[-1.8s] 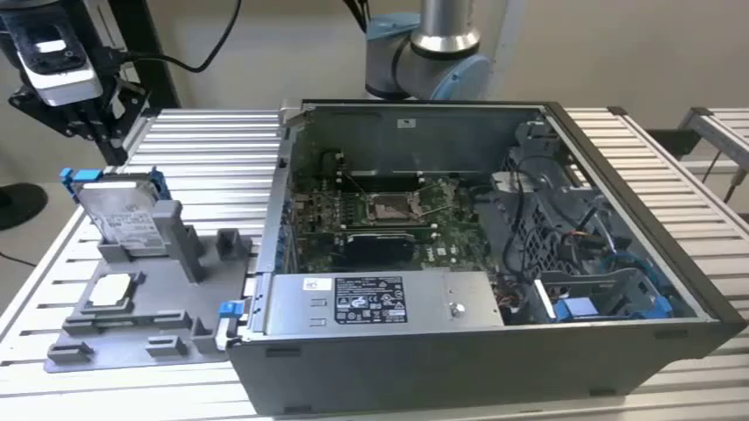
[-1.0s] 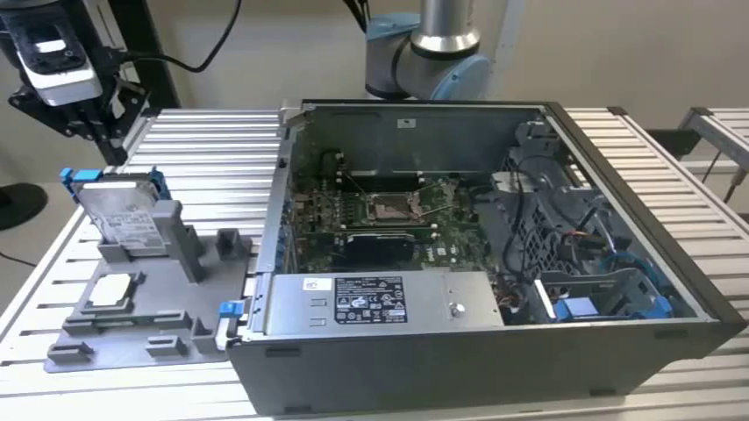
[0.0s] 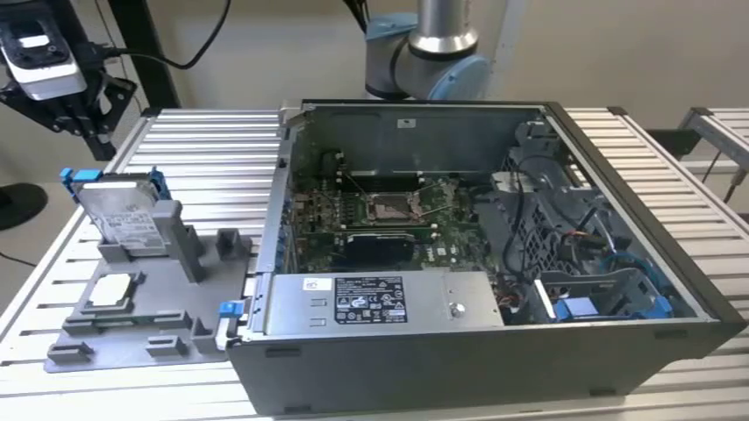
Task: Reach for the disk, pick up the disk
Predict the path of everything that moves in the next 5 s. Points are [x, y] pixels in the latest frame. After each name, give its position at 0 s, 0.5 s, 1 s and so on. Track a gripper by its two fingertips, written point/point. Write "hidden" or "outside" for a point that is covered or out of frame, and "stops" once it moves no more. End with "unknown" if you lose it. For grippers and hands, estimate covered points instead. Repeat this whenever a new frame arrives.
gripper: [111, 159]/[111, 159] [98, 159]/[98, 159] [86, 159]/[86, 159] [82, 160]/[82, 160] stops

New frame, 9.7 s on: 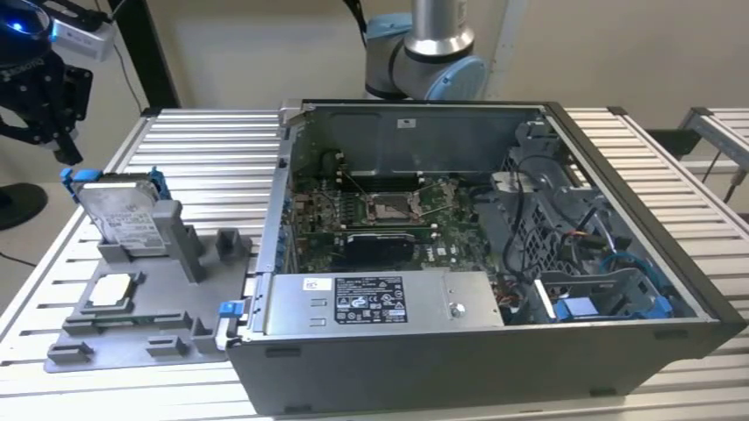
gripper: [74, 164]/[74, 164] [75, 164]/[75, 164] [77, 164]/[77, 164] [80, 164]/[80, 164] [82, 163]/[82, 163] [80, 164]/[80, 164] [79, 165]/[79, 165] [79, 165]/[79, 165] [92, 135]/[52, 180] stops

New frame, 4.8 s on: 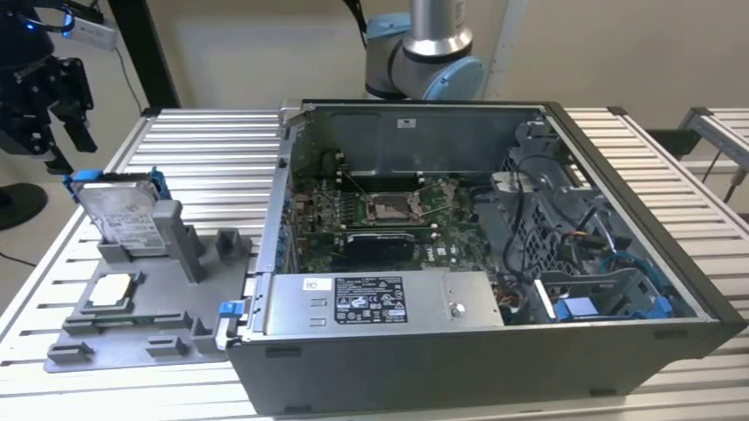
gripper: [92, 135]/[52, 180] [92, 135]/[52, 180] [91, 135]/[55, 181] [93, 139]/[58, 184] [96, 144]/[62, 190] [99, 150]/[66, 195] [100, 153]/[69, 199] [101, 156]/[72, 202] [103, 159]/[75, 205] [105, 163]/[78, 209] [108, 167]/[82, 213]

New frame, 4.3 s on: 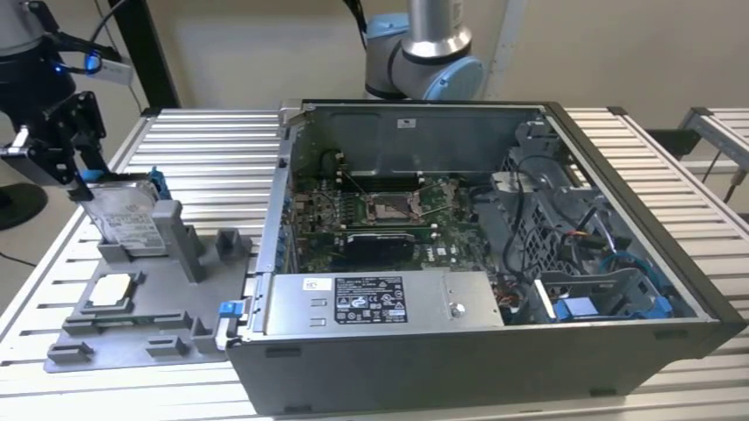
gripper: [105, 162]/[77, 208] [107, 165]/[81, 211] [110, 170]/[85, 216] [113, 175]/[89, 221] [116, 180]/[92, 226] [118, 184]/[96, 230] [120, 187]/[98, 233] [121, 189]/[99, 235] [122, 190]/[100, 236] [122, 190]/[100, 236] [116, 218]/[116, 218]

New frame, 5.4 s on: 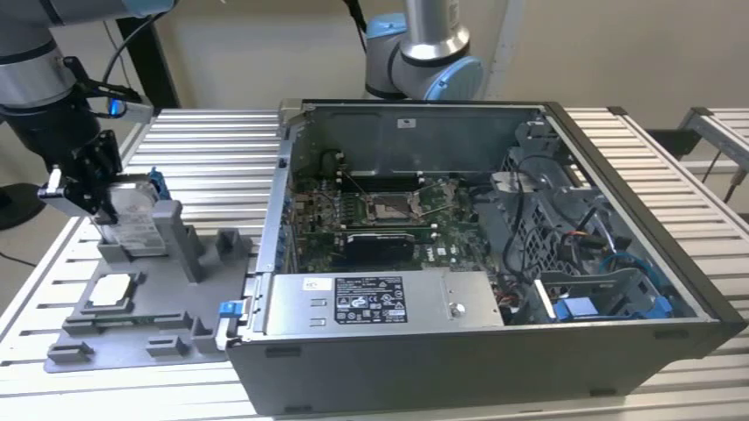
hard disk in blue caddy: [126, 215] [126, 214] [126, 213] [125, 211] [124, 207] [122, 201] [120, 196] [118, 191] [116, 184] [114, 177] [111, 170]
gripper: [116, 218]/[116, 218] [116, 218]/[116, 218] [115, 217]/[115, 217] [113, 214]/[113, 214] [111, 210]/[111, 210] [107, 203]/[107, 203] [104, 198]/[104, 198] [100, 192]/[100, 192] [96, 185]/[96, 185] [91, 177]/[91, 177] [87, 171]/[87, 171]

